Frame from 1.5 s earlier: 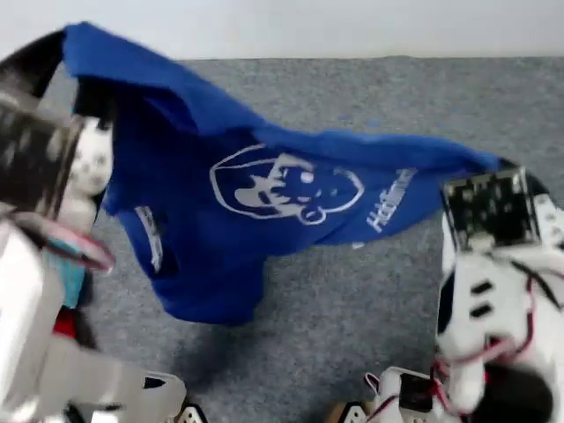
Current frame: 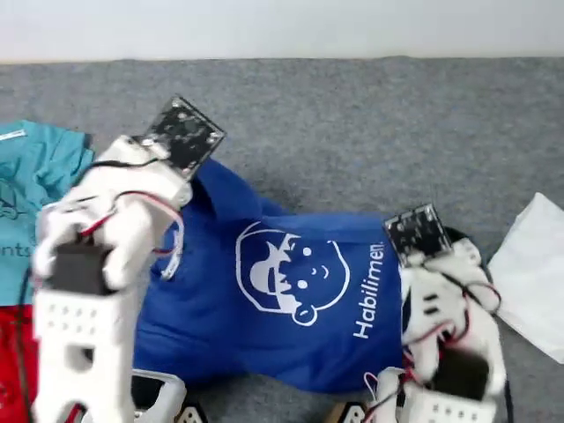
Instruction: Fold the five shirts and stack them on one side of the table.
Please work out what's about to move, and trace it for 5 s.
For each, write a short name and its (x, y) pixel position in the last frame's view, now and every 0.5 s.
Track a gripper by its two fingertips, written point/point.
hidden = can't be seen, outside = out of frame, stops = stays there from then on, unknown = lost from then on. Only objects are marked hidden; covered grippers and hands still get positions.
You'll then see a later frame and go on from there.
blue printed T-shirt: (271, 286) (279, 259) (287, 232) (295, 204) (294, 219) (293, 234) (289, 247) (289, 253) (291, 257) stops
left gripper: (189, 179)/(196, 183) (206, 142)/(213, 147) (224, 105)/(231, 110) (241, 69)/(248, 73) (241, 113)/(247, 118) (241, 157)/(246, 163) (229, 205)/(234, 211) (210, 251)/(213, 257) (204, 289)/(209, 295) (199, 308)/(203, 314) (193, 308)/(199, 325)
right gripper: (430, 236)/(439, 233) (427, 195)/(436, 192) (425, 154)/(432, 150) (422, 113)/(429, 109) (417, 154)/(423, 150) (412, 196)/(417, 191) (414, 238)/(420, 233) (432, 264)/(436, 259) (418, 289)/(422, 284) (414, 295)/(419, 290) (413, 297)/(420, 289)

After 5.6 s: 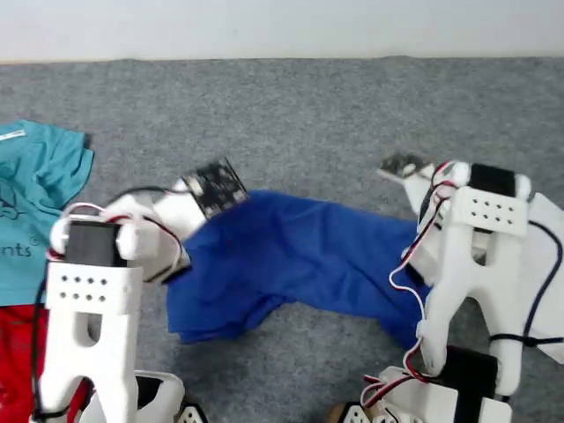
blue printed T-shirt: (295, 263) (295, 263) (295, 263) (296, 261) (297, 259) (299, 252) (299, 246) stops
left gripper: (171, 264)/(188, 284) (165, 252)/(184, 268) (166, 229)/(186, 241) stops
right gripper: (421, 289)/(434, 273) (421, 275)/(436, 263) (423, 250)/(444, 249) (424, 237)/(439, 236) (424, 224)/(435, 224) (426, 202)/(433, 203) (425, 193)/(434, 194) (422, 214)/(439, 213) (424, 238)/(440, 239) (426, 261)/(440, 265) (416, 240)/(429, 241)

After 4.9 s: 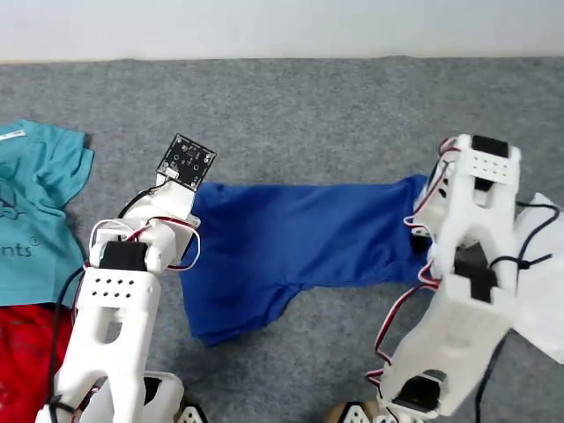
right gripper: (419, 249)/(433, 250) (405, 209)/(413, 208) (387, 187)/(395, 185) (372, 176)/(385, 171) (383, 187)/(403, 180) (419, 228)/(436, 224) (426, 249)/(437, 248) (410, 245)/(420, 243) (394, 240)/(403, 238) (386, 237)/(394, 234) (434, 241)/(441, 240)

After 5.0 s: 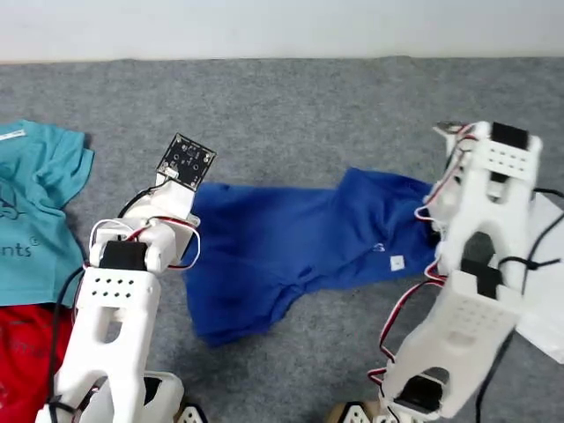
blue printed T-shirt: (304, 243) (318, 251) (318, 251) (318, 251) (318, 251) (318, 251) (323, 253) (326, 254) stops
left gripper: (167, 226)/(186, 236) (165, 218)/(184, 228) (165, 218)/(184, 228) (165, 218)/(184, 228) (165, 218)/(184, 228) (165, 218)/(184, 228) (163, 212)/(182, 222) (177, 213)/(195, 224) (195, 215)/(212, 228) (209, 212)/(227, 228) (225, 199)/(241, 217)
right gripper: (434, 241)/(441, 240) (455, 249)/(463, 249) (424, 236)/(437, 231) (393, 222)/(411, 214) (383, 221)/(398, 213) (394, 214)/(402, 210) (437, 222)/(445, 219) (455, 243)/(463, 237) (462, 263)/(472, 253) (446, 247)/(460, 230) (425, 235)/(440, 220)

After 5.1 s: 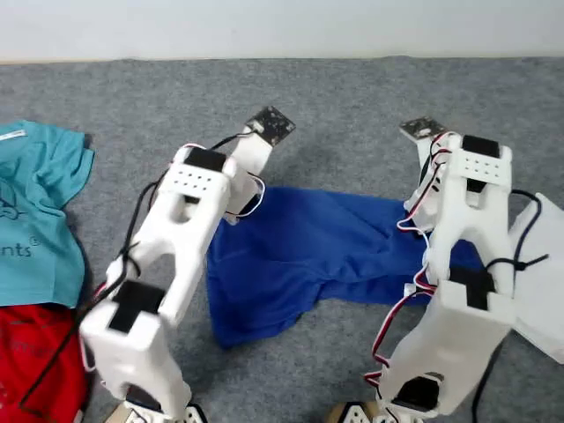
left gripper: (228, 196)/(244, 214) (225, 191)/(236, 203) (221, 186)/(228, 193) (235, 189)/(241, 194) (237, 189)/(243, 194) (232, 189)/(238, 194) (246, 207)/(252, 212) (250, 274)/(254, 279) (239, 311)/(241, 319) (234, 297)/(236, 312) (205, 281)/(211, 297)
right gripper: (420, 234)/(435, 219) (438, 229)/(449, 219) (456, 224)/(462, 219) (449, 211)/(454, 207) (437, 207)/(442, 203) (439, 207)/(444, 203) (428, 225)/(434, 220) (418, 268)/(423, 264) (422, 289)/(428, 283) (425, 288)/(434, 277) (397, 288)/(410, 270)

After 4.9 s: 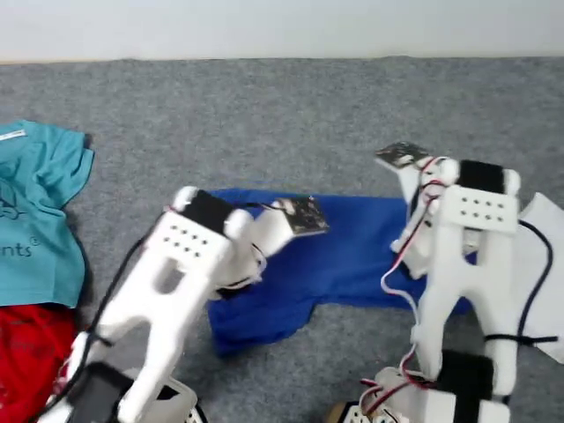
blue printed T-shirt: (331, 260) (331, 260) (331, 260) (331, 260) (331, 260) (332, 259) (333, 257) (337, 251) (340, 248) stops
left gripper: (225, 282)/(229, 300) (126, 279)/(140, 288) (62, 282)/(82, 284) (51, 293)/(70, 295) (40, 304)/(59, 305) (40, 304)/(59, 305) (40, 304)/(59, 305) (40, 304)/(59, 305) (41, 305)/(60, 305) (44, 308)/(63, 308) (51, 303)/(70, 305)
right gripper: (411, 282)/(424, 265) (345, 310)/(353, 291) (297, 332)/(302, 311) (279, 346)/(280, 325) (260, 360)/(258, 338) (251, 344)/(250, 331) (247, 323)/(246, 316) (258, 281)/(259, 274) (263, 261)/(265, 253) (268, 230)/(273, 219) (256, 254)/(261, 234)

